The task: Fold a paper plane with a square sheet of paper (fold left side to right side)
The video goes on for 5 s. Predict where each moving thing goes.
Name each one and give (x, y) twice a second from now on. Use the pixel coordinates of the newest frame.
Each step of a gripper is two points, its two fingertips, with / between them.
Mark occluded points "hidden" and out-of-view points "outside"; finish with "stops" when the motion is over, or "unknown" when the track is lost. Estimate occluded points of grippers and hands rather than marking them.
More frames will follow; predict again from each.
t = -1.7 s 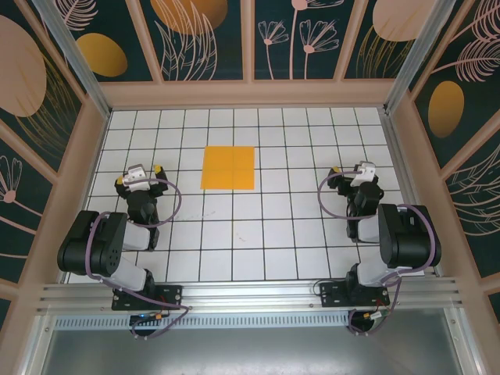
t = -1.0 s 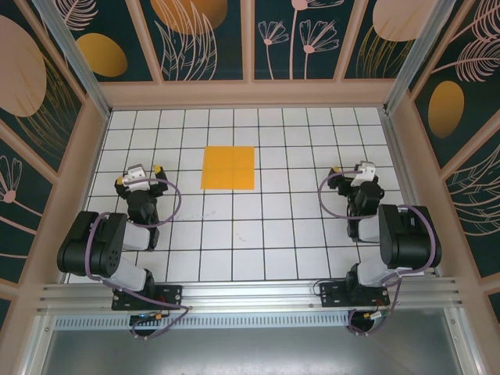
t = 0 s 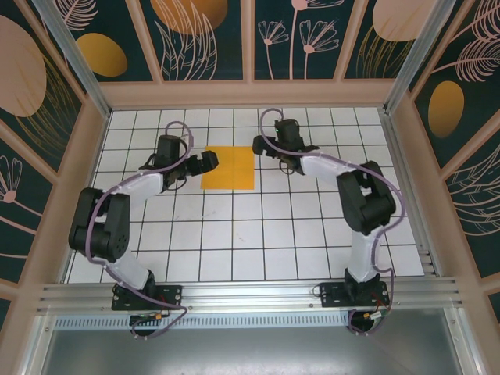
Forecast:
orange paper sheet: (228, 167) (228, 167) (228, 167) (228, 167) (226, 165) (225, 166) (225, 166) (226, 165) (230, 155) (233, 148) (236, 146)
robot's left gripper: (194, 166)/(214, 160) (207, 179)/(226, 172) (208, 179)/(227, 172) (208, 179)/(227, 172) (208, 179)/(227, 172) (209, 179)/(228, 172) (214, 181)/(225, 177) (217, 178)/(222, 176) (222, 166)/(226, 163) (224, 155)/(226, 153) (224, 154)/(226, 152)
robot's right gripper: (259, 143)/(282, 146) (238, 144)/(260, 146) (234, 149)/(256, 151) (232, 152)/(253, 152) (231, 155)/(251, 155) (227, 160)/(246, 161) (225, 163)/(244, 165) (242, 161)/(260, 165) (253, 163)/(261, 171) (249, 155)/(253, 165) (244, 151)/(245, 156)

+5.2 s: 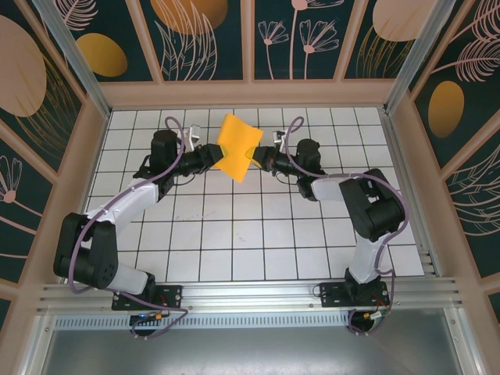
orange paper sheet: (238, 147) (255, 152) (267, 160) (264, 163) (260, 165) (261, 164) (264, 159) (264, 165) (259, 180) (252, 198) (254, 201)
robot's left gripper: (222, 156)/(226, 152) (197, 159)/(213, 152) (198, 158)/(215, 157) (210, 150)/(221, 151) (222, 147)/(225, 158) (237, 152)/(238, 158) (237, 155)/(238, 158) (238, 160)/(238, 160) (234, 193)/(234, 193) (231, 197)/(231, 197) (234, 195)/(241, 192)
robot's right gripper: (247, 153)/(247, 153) (261, 142)/(261, 143) (271, 154)/(272, 154) (269, 158)/(270, 158) (278, 168)/(279, 167) (285, 165)/(285, 165) (293, 159)/(294, 158) (294, 160)/(296, 157) (294, 173)/(307, 171) (265, 192)/(273, 196) (263, 194)/(271, 198)

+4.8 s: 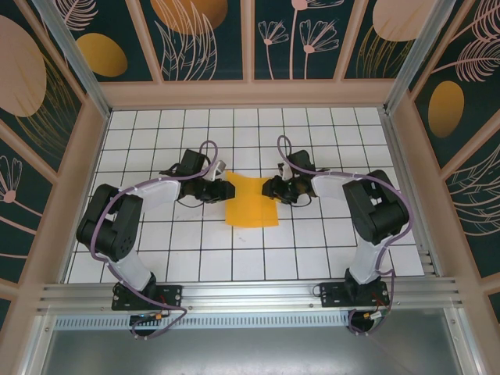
orange paper sheet: (252, 201) (258, 201) (261, 200) stops
robot's left gripper: (230, 197)/(236, 195) (244, 193)/(253, 190) (252, 191)/(260, 188) (252, 191)/(259, 188) (253, 191)/(260, 189) (239, 189)/(250, 186) (247, 198)/(259, 196) (248, 198)/(260, 197) stops
robot's right gripper: (263, 193)/(271, 197) (265, 193)/(273, 197) (264, 177)/(271, 183) (256, 181)/(261, 186) (257, 184)/(257, 184) (266, 187)/(266, 187) (267, 187)/(270, 189) (289, 182)/(295, 186) (291, 186)/(298, 190) stops

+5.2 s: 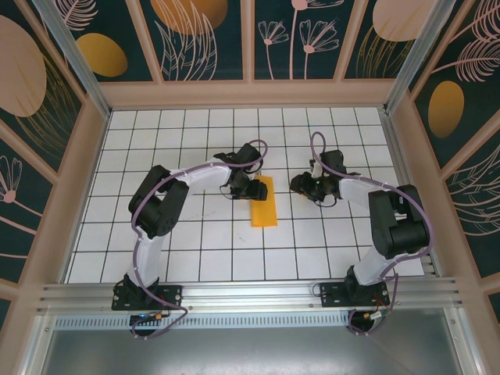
robot's right gripper: (291, 187)/(298, 191) (291, 188)/(298, 192) (287, 190)/(293, 193) (283, 192)/(289, 195) (283, 192)/(289, 195) (282, 192)/(289, 195) (280, 194)/(285, 196) stops

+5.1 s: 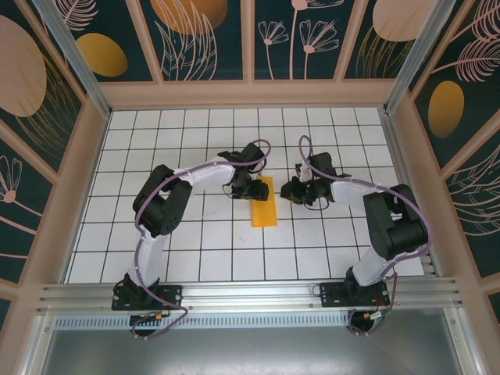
robot's left gripper: (248, 199)/(263, 200) (248, 199)/(263, 200) (248, 199)/(263, 200) (248, 198)/(264, 199) (242, 181)/(257, 180) (258, 193)/(269, 193) (254, 196)/(265, 195) (237, 190)/(249, 189) (251, 188)/(260, 187) (251, 187)/(261, 186) (246, 175)/(257, 174)
robot's right gripper: (280, 195)/(282, 196) (275, 199)/(276, 200) (271, 201)/(272, 201) stops

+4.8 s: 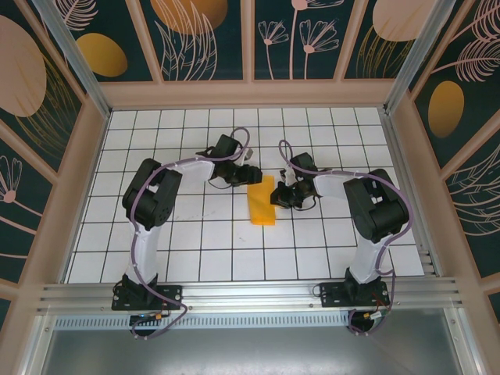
robot's left gripper: (250, 182)/(260, 180) (243, 171)/(254, 170) (253, 179)/(264, 178) (253, 187)/(264, 186) (253, 187)/(264, 186) (254, 187)/(264, 186) (254, 187)/(265, 186) (254, 192)/(265, 192) (254, 197)/(264, 197) (254, 199)/(264, 201) (257, 208)/(267, 211)
robot's right gripper: (271, 204)/(272, 204) (271, 204)/(272, 204) (271, 204)/(272, 204) (271, 203)/(272, 203) (278, 175)/(279, 175) (266, 173)/(266, 174) (265, 180)/(265, 180) stops

